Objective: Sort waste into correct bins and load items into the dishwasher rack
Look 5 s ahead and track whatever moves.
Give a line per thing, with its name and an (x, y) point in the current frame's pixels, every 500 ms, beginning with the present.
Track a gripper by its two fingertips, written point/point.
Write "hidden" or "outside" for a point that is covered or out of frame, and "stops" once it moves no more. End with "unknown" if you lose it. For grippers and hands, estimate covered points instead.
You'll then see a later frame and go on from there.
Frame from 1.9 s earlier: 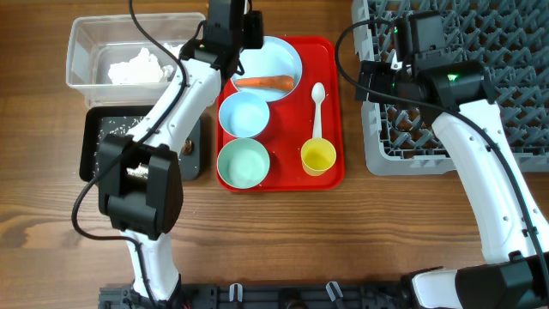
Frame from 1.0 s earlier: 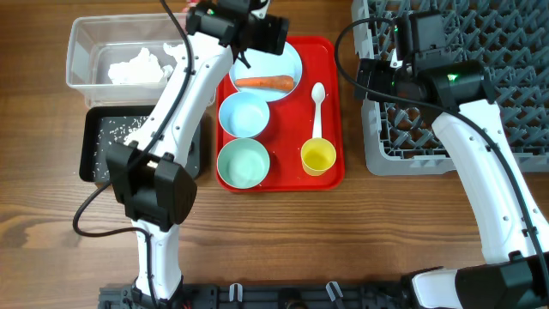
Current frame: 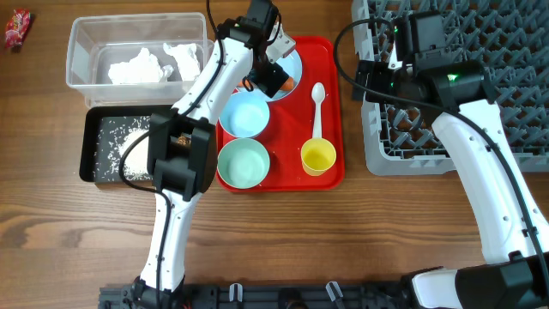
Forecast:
orange carrot: (266, 82) (276, 80) (266, 82) (252, 86) (238, 90) (208, 100) (135, 140) (137, 141) stops
robot's left gripper: (255, 69)/(278, 89) (267, 80)/(276, 88) (275, 84)/(276, 84) (270, 68)/(272, 69) (233, 98)/(236, 99) (204, 105)/(208, 105) (139, 143)/(142, 142) (140, 139)/(142, 136) (145, 146)/(146, 142) (142, 155)/(150, 136) (151, 113)/(168, 96)

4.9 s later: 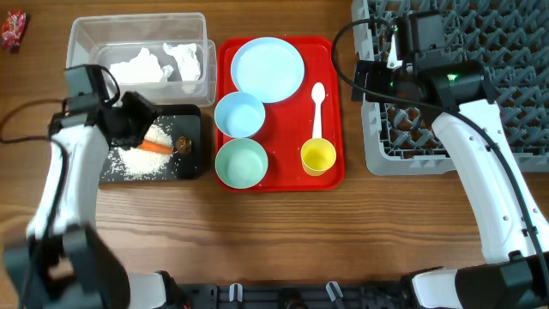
yellow cup: (318, 157) (318, 157) (318, 157) (317, 157) (309, 149) (291, 116) (271, 87) (270, 78) (284, 80) (300, 76) (317, 70)
robot's left gripper: (149, 127)/(161, 109) (223, 96)/(256, 97) (273, 113)/(302, 126) (295, 137)/(311, 146) (303, 144)/(304, 144) (288, 115)/(288, 115) (245, 73)/(245, 74) (249, 69)/(249, 69) (276, 73)/(276, 73) (275, 68)/(278, 73) (259, 63)/(264, 68)
robot's right gripper: (357, 80)/(404, 83) (341, 74)/(386, 77) (341, 75)/(385, 78) (341, 77)/(386, 80) (342, 80)/(386, 82) (328, 76)/(369, 75) (313, 76)/(335, 58) (304, 94)/(310, 66) (286, 98)/(289, 72) (286, 93)/(289, 73) (314, 79)/(320, 66)

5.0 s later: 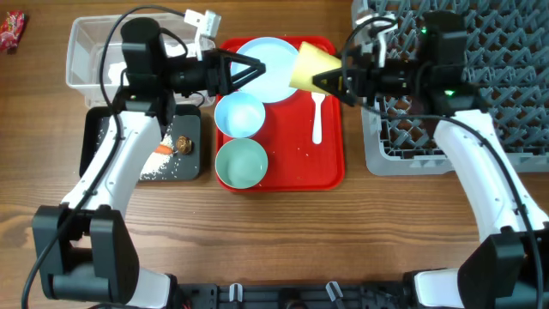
yellow cup: (317, 70) (362, 95) (408, 121) (445, 134) (460, 131) (461, 134) (452, 139) stops
robot's left gripper: (259, 63)/(264, 68) (250, 69)/(259, 67) (236, 74)/(249, 67) (229, 81)/(245, 73) (223, 88)/(239, 80) (211, 93)/(230, 84) (211, 93)/(230, 84) (210, 94)/(231, 84) (212, 90)/(236, 84) (207, 87)/(239, 80) (207, 88)/(239, 81)
robot's right gripper: (314, 79)/(320, 66) (360, 75)/(377, 80) (428, 113)/(447, 132) (442, 120)/(467, 138) (454, 123)/(482, 141) (452, 124)/(478, 141) (447, 122)/(481, 144) (455, 93)/(494, 118) (343, 63)/(385, 68) (302, 104)/(325, 103) (311, 112)/(327, 111)

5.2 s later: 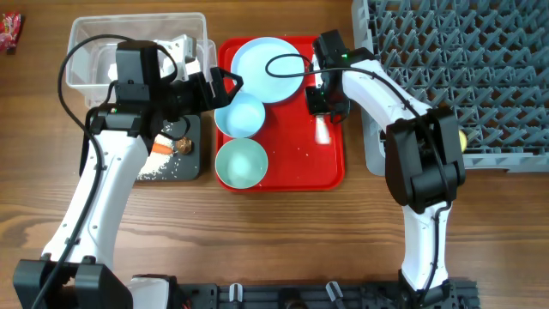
white plastic spoon: (320, 114) (353, 98) (386, 82) (484, 112) (504, 142) hidden hidden (521, 152) stops
light blue plate: (268, 70) (268, 70) (268, 70) (268, 70) (268, 70) (268, 70) (268, 70) (268, 70) (271, 70) (277, 70) (310, 38)
robot's right gripper: (317, 112)/(322, 111) (321, 113)/(322, 113) (387, 65)/(388, 65) (515, 112)/(516, 113) (523, 133)/(524, 145) (498, 98)/(512, 140) (353, 28)/(391, 45) (296, 54)/(325, 69) (303, 77)/(311, 82) (311, 81)/(311, 81) (347, 46)/(347, 46)

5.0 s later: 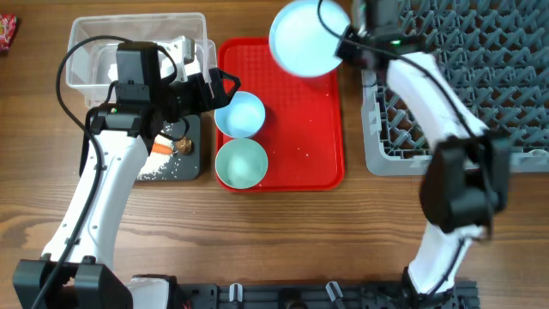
light blue plate: (310, 38) (455, 4) (493, 21) (483, 29) (478, 36) (481, 36) stops
robot's left gripper: (205, 90)/(238, 82) (205, 90)/(238, 82) (205, 90)/(238, 82) (205, 90)/(238, 82) (205, 90)/(238, 82) (205, 90)/(238, 82) (161, 112)/(200, 95) (144, 143)/(188, 134) (141, 150)/(186, 144) stops
robot's right gripper: (347, 46)/(347, 46) (530, 12)/(530, 12) outside (531, 29)/(534, 29) (469, 15)/(517, 28) (310, 45)/(345, 47) (267, 82)/(294, 85) (259, 98)/(284, 100) (256, 108)/(275, 109) (265, 109)/(266, 109) (390, 3)/(390, 4)

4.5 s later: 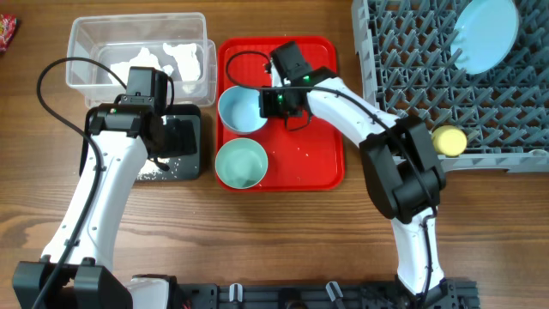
light blue bowl: (243, 110) hidden hidden hidden (427, 21) (413, 33) (400, 46) (400, 46) (400, 46) (400, 46) hidden
robot's right gripper: (265, 109)/(266, 109) (390, 3)/(390, 4) outside outside (441, 4)/(442, 4) (395, 13)/outside (347, 14)/(379, 3) (282, 75)/(321, 64) (255, 138)/(278, 140) (259, 150)/(259, 150) (360, 72)/(360, 72)

